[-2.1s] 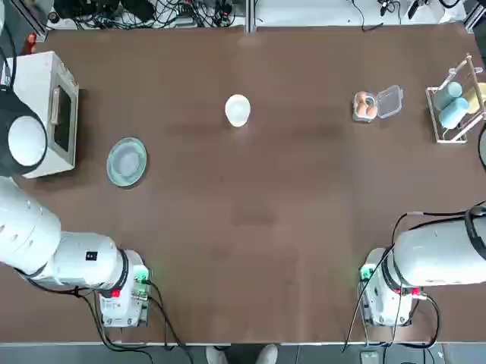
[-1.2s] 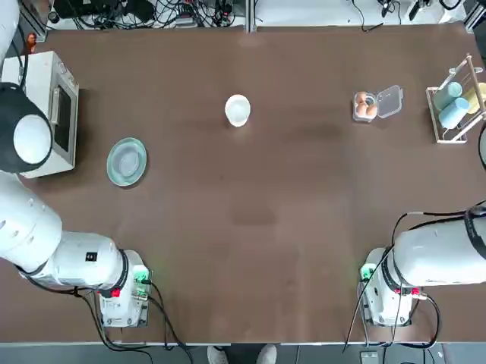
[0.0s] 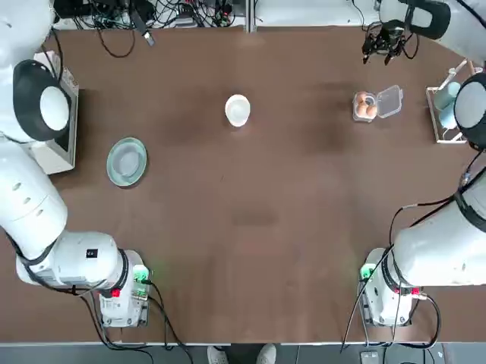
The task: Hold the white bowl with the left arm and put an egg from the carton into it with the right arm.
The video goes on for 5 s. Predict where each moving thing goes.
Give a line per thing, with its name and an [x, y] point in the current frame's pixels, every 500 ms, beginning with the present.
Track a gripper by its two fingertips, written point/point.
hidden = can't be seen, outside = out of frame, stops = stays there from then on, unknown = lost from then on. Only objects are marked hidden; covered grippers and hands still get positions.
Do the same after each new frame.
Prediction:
left gripper: [153, 44]/[150, 32] [162, 67]/[165, 52] [180, 89]/[185, 71] [201, 108]/[205, 89] [208, 113]/[211, 92] [213, 118]/[216, 96] [217, 121]/[221, 100] [221, 122]/[225, 101] [226, 120]/[230, 100] stops
right gripper: [364, 63]/[386, 64] [359, 78]/[379, 79] [356, 86]/[375, 86] [355, 90]/[373, 91] [354, 93]/[372, 94] [353, 96]/[371, 96] [353, 97]/[370, 97] stops

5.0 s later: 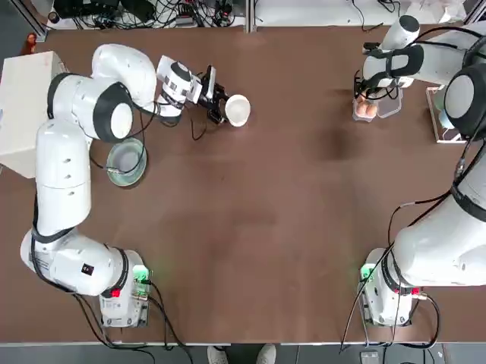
brown egg: [361, 97] [362, 92] [356, 86] [322, 82] [289, 78] [260, 88] [246, 101] [245, 109] stops
left gripper: [229, 121]/[232, 102] [229, 121]/[232, 103] [229, 121]/[232, 103] [229, 121]/[233, 103] [229, 121]/[233, 103] [229, 121]/[233, 103] [229, 121]/[233, 103] [229, 121]/[233, 102] [226, 118]/[229, 98] [215, 110]/[218, 89] [191, 89]/[193, 66]
right gripper: [355, 98]/[368, 99] [356, 92]/[368, 92] [350, 86]/[362, 87] [317, 81]/[328, 84] [284, 75]/[294, 81] [256, 84]/[265, 92] [242, 96]/[251, 105] [240, 97]/[252, 108] [251, 87]/[265, 99] [294, 82]/[309, 84] [336, 74]/[354, 71]

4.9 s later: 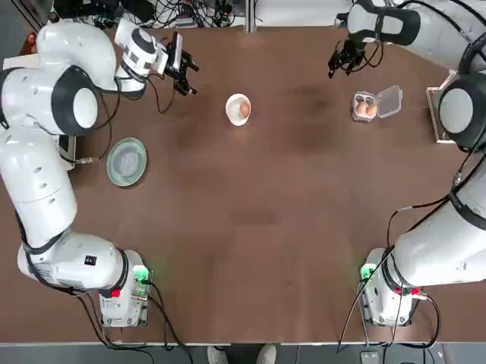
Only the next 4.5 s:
left gripper: [195, 93]/[198, 70] [172, 75]/[173, 53] [154, 61]/[152, 40] [152, 58]/[150, 39] [150, 55]/[148, 39] [147, 52]/[143, 38] [144, 49]/[131, 41] [140, 46]/[118, 43] outside outside
right gripper: [330, 77]/[347, 74] [361, 59]/[382, 58] [386, 42]/[412, 45] [391, 35]/[418, 37] [396, 27]/[424, 30] [400, 21]/[429, 23] stops

